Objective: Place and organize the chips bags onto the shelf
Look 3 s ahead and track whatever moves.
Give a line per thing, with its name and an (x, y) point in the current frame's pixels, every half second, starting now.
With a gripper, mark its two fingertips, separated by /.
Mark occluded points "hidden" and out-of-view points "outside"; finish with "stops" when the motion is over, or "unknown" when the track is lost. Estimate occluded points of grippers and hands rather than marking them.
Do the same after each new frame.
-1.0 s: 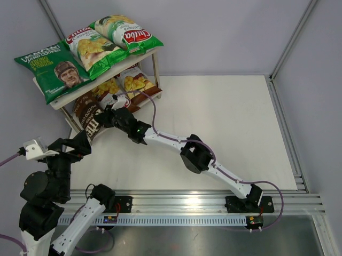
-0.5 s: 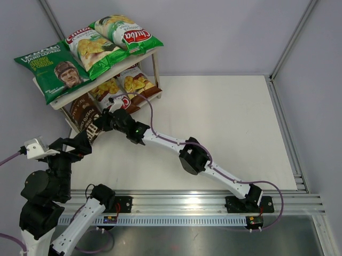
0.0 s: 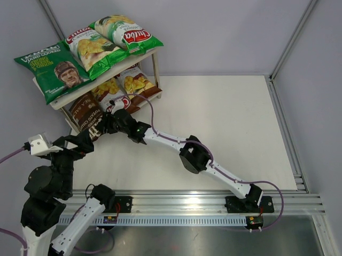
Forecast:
robot's left gripper: (64, 136)/(86, 128) (66, 135)/(88, 127) (78, 129)/(101, 123) (89, 136)/(110, 133) (92, 139)/(114, 138) (98, 138)/(119, 138) (98, 138)/(118, 138)
robot's right gripper: (97, 128)/(104, 126) (105, 123)/(114, 122) (138, 114)/(156, 111) (191, 114)/(213, 111) (226, 128)/(249, 127) (234, 133)/(256, 133) (231, 133)/(254, 133)

